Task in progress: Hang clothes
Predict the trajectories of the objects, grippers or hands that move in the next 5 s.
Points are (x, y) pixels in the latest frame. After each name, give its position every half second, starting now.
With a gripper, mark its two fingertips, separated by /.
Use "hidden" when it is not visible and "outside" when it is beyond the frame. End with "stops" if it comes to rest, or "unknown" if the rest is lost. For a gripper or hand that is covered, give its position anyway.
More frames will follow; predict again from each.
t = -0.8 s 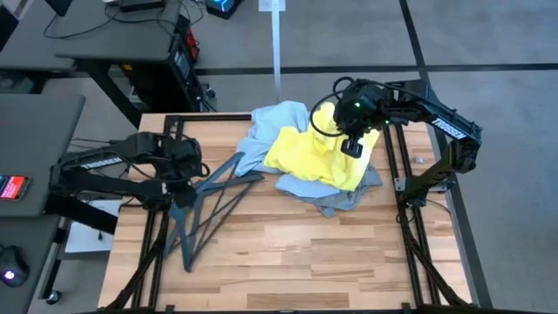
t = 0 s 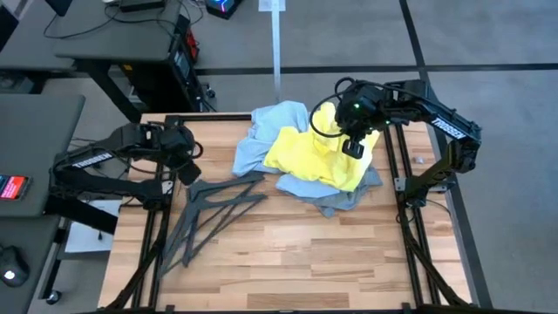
gray clothes hanger: (203, 222) (210, 232) stops
robot's left gripper: (188, 159)/(192, 164) (207, 150)/(211, 156) (211, 154)/(213, 160) (210, 153)/(212, 159) (209, 151)/(212, 156) (218, 166)/(220, 171) (221, 167)/(222, 172) (223, 166)/(223, 172) (222, 179)/(222, 184) stops
robot's right gripper: (341, 131)/(341, 131) (336, 146)/(336, 146) (340, 151)/(344, 148) (364, 160)/(364, 159) (363, 184)/(363, 182) (348, 195)/(347, 194) (347, 184)/(347, 182) stops

